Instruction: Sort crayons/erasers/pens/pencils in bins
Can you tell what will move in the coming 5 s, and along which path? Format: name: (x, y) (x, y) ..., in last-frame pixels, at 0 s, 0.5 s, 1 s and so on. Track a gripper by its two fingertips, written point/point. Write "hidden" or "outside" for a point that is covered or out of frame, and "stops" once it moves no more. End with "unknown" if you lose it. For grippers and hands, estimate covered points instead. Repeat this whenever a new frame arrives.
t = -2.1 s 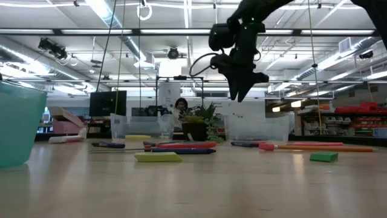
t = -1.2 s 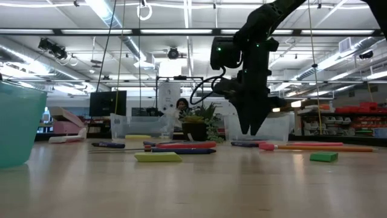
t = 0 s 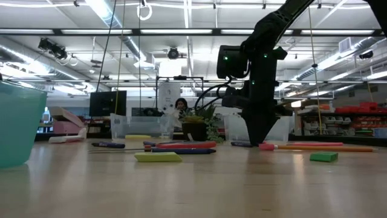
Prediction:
thick dark crayon: (244, 144) (236, 144) (220, 145) (217, 145) (223, 145) stops
thin dark blue crayon: (244, 142) (239, 142) (229, 142) (225, 142) (225, 142) (225, 142) (225, 142) (226, 142) (229, 142) (233, 142) (236, 136)
robot's right gripper: (254, 146)/(258, 146) (241, 134)/(241, 134) (229, 110)/(229, 110) (208, 103)/(210, 104) (216, 128)/(212, 127) (220, 138)/(215, 135) (220, 140)/(215, 138) (224, 145)/(219, 143) (226, 146)/(221, 144) (228, 146)/(224, 144) (225, 144)/(224, 143)

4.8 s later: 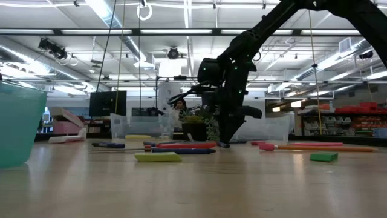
thin dark blue crayon: (235, 142) (238, 128) (241, 114) (245, 106) (255, 122) hidden hidden hidden hidden hidden hidden
robot's right gripper: (227, 146)/(225, 145) (221, 130)/(220, 130) (215, 96)/(214, 96) (234, 105)/(235, 105) (245, 117)/(247, 118) (229, 104)/(234, 107) (212, 95)/(219, 99) (222, 122)/(232, 124) (221, 139)/(232, 141) (218, 139)/(228, 141) (222, 147)/(232, 148)

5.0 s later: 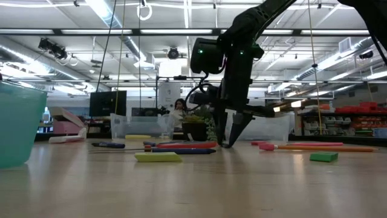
thick dark crayon: (225, 145) (237, 145) (246, 140) (251, 131) (256, 122) (261, 116) hidden hidden hidden hidden hidden
robot's right gripper: (222, 147)/(233, 148) (233, 147)/(238, 148) (241, 143)/(244, 144) (239, 103)/(242, 103) (251, 106)/(253, 106) (255, 107)/(259, 107) (248, 105)/(254, 107) (230, 98)/(236, 100) (250, 122)/(262, 123) (242, 135)/(257, 138) (249, 138)/(263, 141)

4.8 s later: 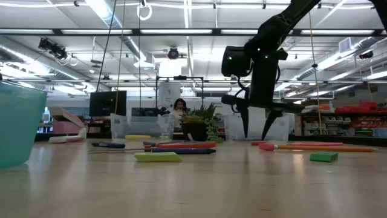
pink eraser: (259, 143) (259, 143) (259, 143) (261, 143) (269, 143) (277, 144) stops
robot's right gripper: (246, 137)/(262, 140) (253, 142)/(267, 145) (252, 142)/(266, 145) (256, 142)/(269, 145) (267, 144)/(278, 145) (273, 146)/(285, 146) (272, 146)/(285, 146) (275, 143)/(279, 143) (278, 98)/(279, 98) (266, 117)/(272, 119) (274, 123)/(270, 122)

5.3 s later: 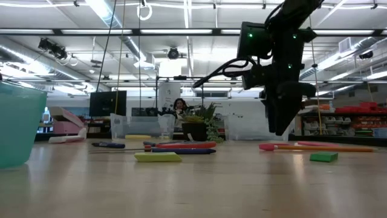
pink eraser: (277, 145) (277, 145) (282, 126) (287, 106) (291, 87) hidden hidden hidden hidden hidden hidden
robot's right gripper: (277, 135)/(271, 132) (280, 149)/(274, 146) (277, 148)/(275, 147) (273, 134)/(273, 134) (290, 84)/(292, 86) outside outside outside (283, 65)/(281, 75) (320, 95)/(295, 100) (333, 114)/(305, 119)

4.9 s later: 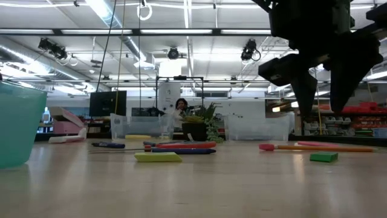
green eraser: (323, 157) (323, 157) (321, 157) (315, 156) hidden hidden hidden hidden hidden hidden hidden
robot's right gripper: (333, 110)/(305, 115) (326, 146)/(296, 150) (333, 163)/(301, 160) (315, 162)/(292, 159) (303, 149)/(294, 148) (329, 44)/(324, 53) outside outside (261, 8)/(267, 33) (171, 6)/(173, 24) (151, 90)/(153, 98)

